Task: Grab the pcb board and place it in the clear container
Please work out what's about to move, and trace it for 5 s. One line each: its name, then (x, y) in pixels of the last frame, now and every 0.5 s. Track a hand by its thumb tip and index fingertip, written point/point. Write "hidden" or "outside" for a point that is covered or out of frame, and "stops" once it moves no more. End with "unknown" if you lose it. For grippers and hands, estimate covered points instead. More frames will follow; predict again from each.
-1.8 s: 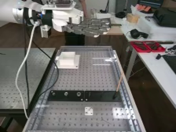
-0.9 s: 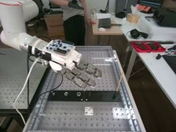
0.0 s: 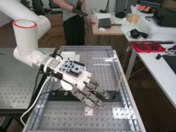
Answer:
five-fingered robot hand: (87, 88)/(98, 88) (89, 91)/(100, 91) (91, 89)/(101, 88) (91, 90)/(100, 89) (90, 92)/(100, 90) (90, 93)/(98, 91) (89, 93)/(96, 93) (89, 94)/(93, 93) (89, 94)/(92, 94) (90, 92)/(93, 91) (92, 85)/(96, 85)
human hand in black glove on the left: (84, 12)/(88, 15) (85, 13)/(89, 16) (86, 13)/(90, 16) (86, 14)/(89, 16) (86, 14)/(89, 17) (86, 15)/(89, 17) (86, 16)/(89, 18) (87, 17)/(89, 18) (87, 17)/(89, 19) (87, 15)/(89, 16) (86, 9)/(89, 10)

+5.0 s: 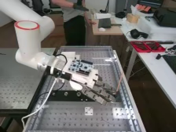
five-fingered robot hand: (92, 85)/(96, 85) (98, 63)/(102, 63) (105, 52)/(109, 51) (109, 55)/(114, 55) (108, 56)/(118, 55) (102, 52)/(117, 51) (92, 46)/(111, 47) (88, 40)/(109, 41) (88, 35)/(110, 35) (88, 29)/(111, 29) (87, 28)/(110, 28)
human hand in black glove on the left: (86, 9)/(89, 10) (88, 6)/(91, 7) (90, 6)/(93, 7) (92, 8)/(95, 9) (91, 6)/(95, 8) (89, 3)/(94, 4) outside outside outside outside outside
bare human hand on the right: (90, 25)/(95, 24) (90, 25)/(95, 24) (90, 25)/(95, 24) (90, 25)/(95, 24) (91, 24)/(97, 23) (94, 23)/(99, 22) (97, 24)/(103, 23) outside outside outside outside

